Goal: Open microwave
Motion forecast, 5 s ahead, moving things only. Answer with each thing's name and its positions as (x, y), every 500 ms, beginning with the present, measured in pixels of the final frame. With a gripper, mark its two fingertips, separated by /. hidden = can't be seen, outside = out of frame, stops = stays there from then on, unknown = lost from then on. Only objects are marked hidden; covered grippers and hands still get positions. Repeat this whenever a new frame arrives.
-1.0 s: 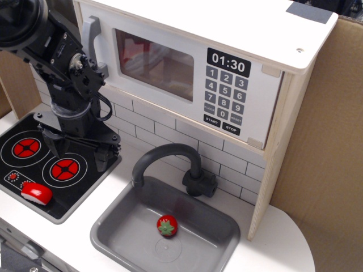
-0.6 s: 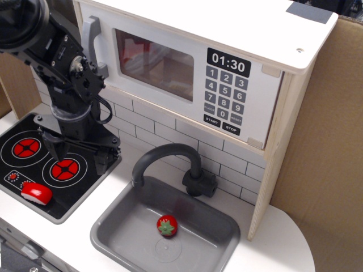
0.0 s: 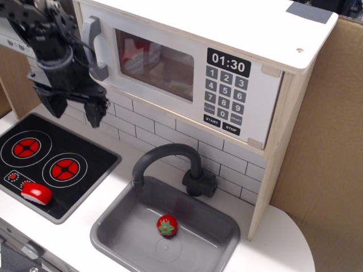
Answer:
white microwave door: (179, 76) (179, 76) (179, 76) (179, 76) (179, 76) (175, 79) (162, 90) (161, 91) (161, 91) (160, 92) (155, 99)
black robot gripper: (58, 117)/(95, 127) (55, 85)/(93, 95) (62, 69)/(99, 79) (76, 61)/(105, 70) (79, 60)/(91, 63) (70, 68)/(83, 72) (45, 97)/(59, 105) (22, 59)/(55, 64) (48, 0)/(87, 7) (53, 41)/(91, 44) (66, 74)/(105, 78)

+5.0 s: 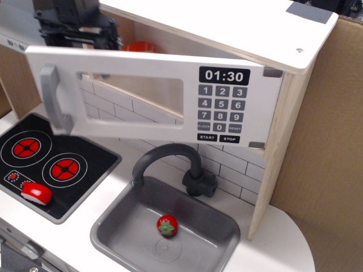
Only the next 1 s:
white microwave door: (155, 99) (150, 124) (149, 149)
black robot gripper: (66, 74)/(105, 78) (93, 100)/(134, 109) (128, 125)/(168, 138)

